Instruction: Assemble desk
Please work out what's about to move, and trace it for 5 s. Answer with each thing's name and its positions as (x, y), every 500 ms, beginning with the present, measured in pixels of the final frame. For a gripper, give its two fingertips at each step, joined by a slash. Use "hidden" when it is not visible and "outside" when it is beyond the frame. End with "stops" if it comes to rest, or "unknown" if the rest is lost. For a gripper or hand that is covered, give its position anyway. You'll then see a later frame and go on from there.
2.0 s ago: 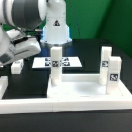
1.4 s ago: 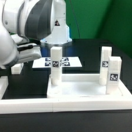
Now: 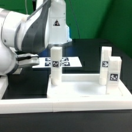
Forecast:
white desk leg: (18, 65) (17, 65) (17, 59) (17, 52) (19, 47) (20, 45) (22, 44) (26, 43) (38, 47) (50, 50) (52, 57)
gripper: (8, 68)/(22, 66) (11, 67)/(18, 66) (11, 67)/(18, 66) (11, 55)/(19, 54) (13, 46)/(22, 44) (12, 45)/(22, 43) (19, 33)/(30, 32) (16, 31)/(27, 31) (43, 36)/(55, 35) (47, 37)/(59, 36) (45, 44)/(57, 44)

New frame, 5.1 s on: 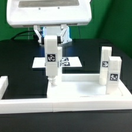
white desk leg: (51, 58) (49, 64) (51, 66) (54, 67) (56, 69) (57, 70) (58, 72) (58, 72) stops
gripper: (45, 44)/(57, 44) (44, 49)/(55, 49) (47, 53)/(58, 53) (50, 56)/(61, 55) (49, 55)/(60, 55) (49, 57)/(60, 57) (52, 60)/(63, 60) (52, 62)/(62, 62) (46, 62)/(68, 62) (45, 62)/(69, 62) (48, 62)/(72, 61)

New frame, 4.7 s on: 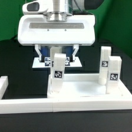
white desk leg: (59, 73) (59, 73) (58, 73) (57, 73) (56, 73) (57, 74) (58, 74) (58, 74) (58, 74) (58, 75) (56, 75)
gripper: (45, 62)/(69, 62) (49, 67)/(73, 65) (42, 63)/(66, 61) (48, 61)/(59, 61) (50, 61)/(59, 62) (49, 61)/(53, 63) (55, 61)/(56, 64) (53, 62)/(65, 67) (49, 64)/(71, 65) (52, 64)/(68, 64) (54, 64)/(62, 66)

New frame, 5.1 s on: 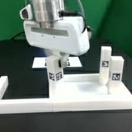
white desk leg: (55, 75) (57, 75) stops
gripper: (54, 64)/(61, 66) (62, 64)/(62, 68) (58, 64)/(63, 69) (53, 65)/(69, 68) (45, 65)/(70, 65) (52, 65)/(62, 66) (53, 64)/(59, 67) (57, 64)/(55, 69) (55, 64)/(65, 70) (51, 66)/(70, 69) (45, 68)/(66, 67)

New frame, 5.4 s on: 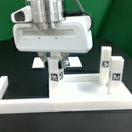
gripper: (50, 67)/(60, 68) (51, 66)/(53, 69) (55, 65)/(53, 69) (55, 65)/(64, 71) (52, 65)/(70, 69) (51, 66)/(69, 68) (53, 66)/(58, 69) (59, 66)/(56, 70) (57, 65)/(59, 72) (53, 67)/(65, 73) (46, 67)/(66, 69)

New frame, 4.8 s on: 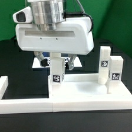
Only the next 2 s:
gripper: (46, 66)/(67, 68) (51, 68)/(60, 69) (53, 67)/(58, 70) (55, 67)/(52, 71) (55, 66)/(50, 71)

